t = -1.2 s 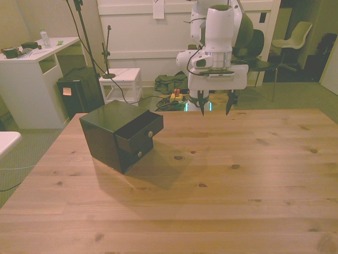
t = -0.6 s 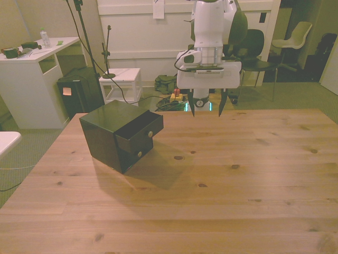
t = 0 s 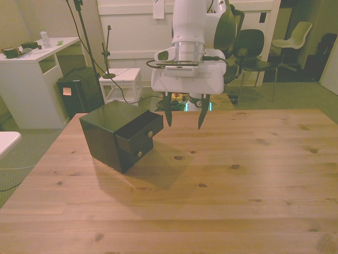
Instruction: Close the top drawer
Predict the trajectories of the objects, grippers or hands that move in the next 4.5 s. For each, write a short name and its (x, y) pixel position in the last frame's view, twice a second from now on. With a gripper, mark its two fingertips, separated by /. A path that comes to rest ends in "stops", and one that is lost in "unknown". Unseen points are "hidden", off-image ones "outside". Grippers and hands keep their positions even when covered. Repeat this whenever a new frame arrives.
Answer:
black top drawer with round knob: (136, 130) (136, 130) (136, 130) (136, 130) (135, 129) (133, 129) (131, 127) (126, 125) stops
robot gripper: (170, 126)/(199, 130) (145, 122)/(171, 126) (145, 124)/(166, 128) (147, 126)/(158, 129) (146, 127)/(154, 129) (145, 128)/(150, 129) (143, 128)/(145, 129) (137, 125)/(138, 126) (134, 124)/(136, 125) (134, 124)/(136, 125)

